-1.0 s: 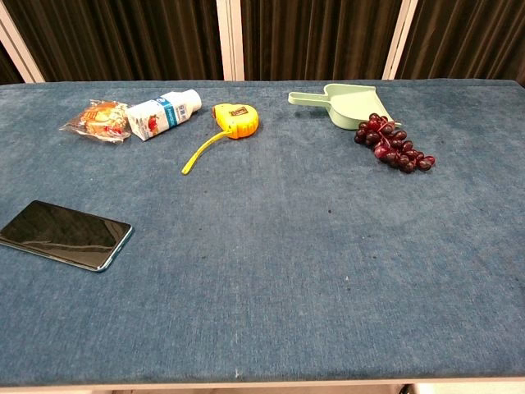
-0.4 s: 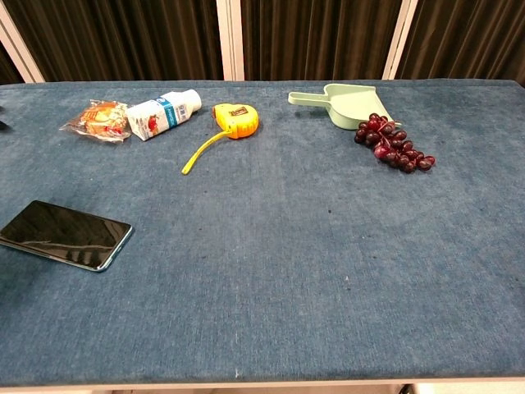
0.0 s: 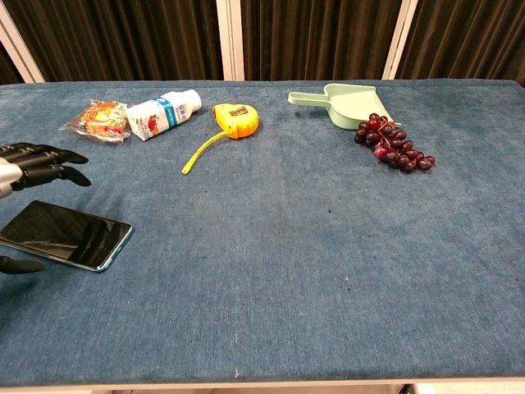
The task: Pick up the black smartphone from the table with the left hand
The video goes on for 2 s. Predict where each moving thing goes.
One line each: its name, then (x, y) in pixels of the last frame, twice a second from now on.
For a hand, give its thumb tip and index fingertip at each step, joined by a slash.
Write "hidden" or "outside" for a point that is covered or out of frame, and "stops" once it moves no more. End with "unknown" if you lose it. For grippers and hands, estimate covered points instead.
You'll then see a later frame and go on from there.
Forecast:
black smartphone with blue back: (66, 235) (66, 235) (66, 233) (70, 219) (82, 205)
left robot hand: (43, 267)/(89, 184) (54, 267)/(89, 206) (61, 262)/(90, 215) (67, 227)/(88, 207) (80, 200)/(103, 187)

